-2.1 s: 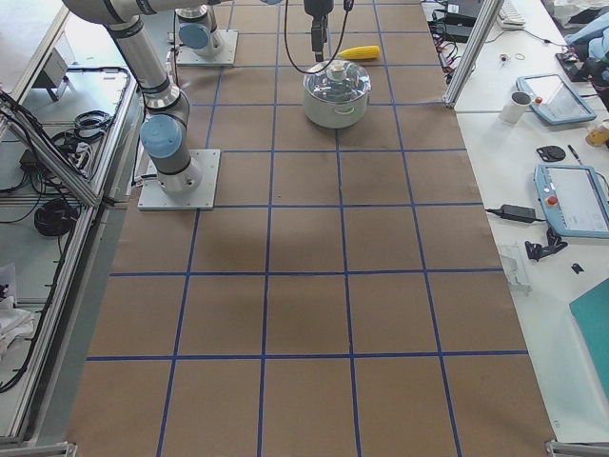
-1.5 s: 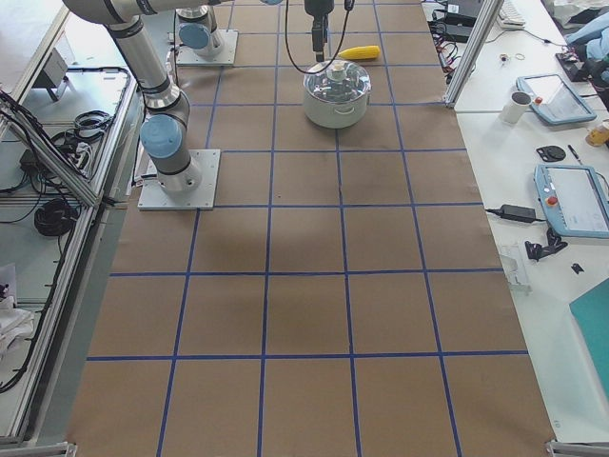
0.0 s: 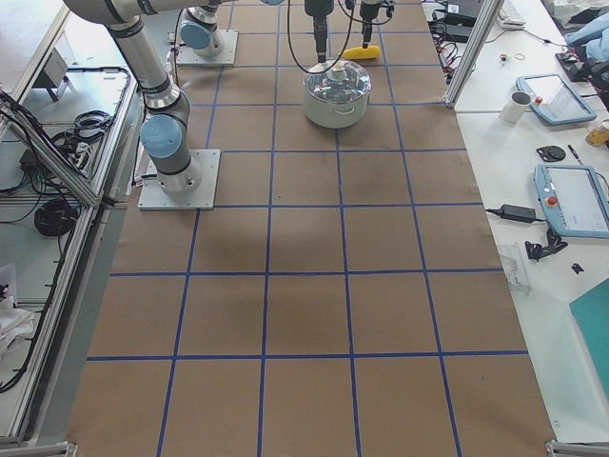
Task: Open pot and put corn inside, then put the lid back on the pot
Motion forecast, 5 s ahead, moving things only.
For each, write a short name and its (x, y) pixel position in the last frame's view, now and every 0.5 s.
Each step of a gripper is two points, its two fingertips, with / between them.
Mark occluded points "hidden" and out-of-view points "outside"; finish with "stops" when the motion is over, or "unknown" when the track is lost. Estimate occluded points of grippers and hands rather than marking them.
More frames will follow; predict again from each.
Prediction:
glass pot lid: (337, 80) (337, 80) (337, 80) (337, 80) (337, 80) (337, 80) (338, 78) (338, 74) (328, 72) (319, 71) (318, 72)
yellow corn cob: (360, 52) (360, 52) (360, 52) (360, 52) (362, 43) (363, 34) (361, 21) (358, 22) (349, 41) (341, 59) (340, 73)
robot's left gripper: (363, 43)/(364, 55) (365, 52)/(366, 63) (365, 53)/(366, 65) (365, 56)/(366, 67) (368, 61)/(368, 66) (370, 46)/(371, 51) (366, 30)/(367, 34) (363, 32)/(365, 36) (354, 50)/(355, 55) (344, 69)/(345, 74) (342, 79)/(342, 85)
robot's right gripper: (321, 47)/(322, 63) (314, 51)/(315, 66) (321, 53)/(321, 68) (340, 54)/(338, 69) (344, 64)/(342, 79) (339, 69)/(337, 82) (338, 73)/(337, 81) (342, 63)/(341, 71) (330, 54)/(328, 64) (320, 57)/(319, 66) (317, 58)/(317, 68)

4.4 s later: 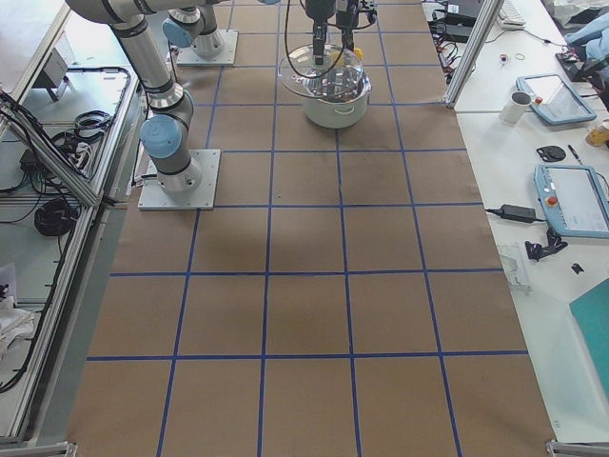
glass pot lid: (320, 70) (318, 72) (317, 73) (318, 73) (323, 71) (328, 71) (333, 74) (338, 77) stops
yellow corn cob: (342, 55) (340, 69) (339, 84) (338, 93) stops
robot's left gripper: (346, 65)/(348, 69) (342, 78)/(342, 83) (341, 74)/(342, 86) (342, 59)/(341, 73) (350, 27)/(352, 40) outside/(346, 11) outside stops
robot's right gripper: (321, 56)/(320, 65) (317, 58)/(317, 68) (317, 58)/(317, 68) (317, 58)/(316, 68) (318, 58)/(318, 68) (333, 58)/(333, 67) (340, 62)/(340, 71) (339, 69)/(339, 77) stops

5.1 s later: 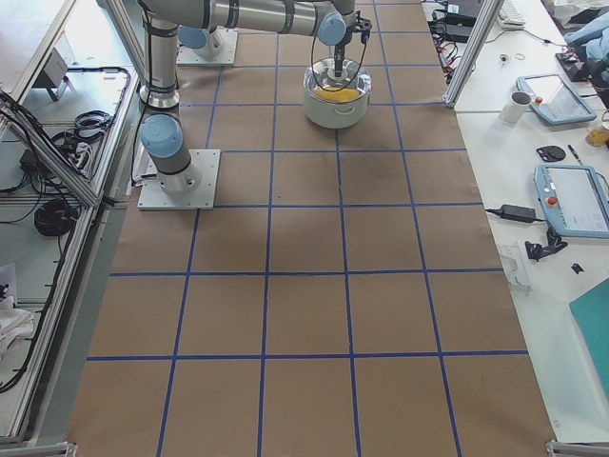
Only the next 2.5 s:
robot's right gripper: (339, 72)/(338, 81) (340, 73)/(339, 81) (340, 73)/(339, 82) (340, 74)/(339, 82) (341, 58)/(339, 74) (322, 49)/(319, 66)

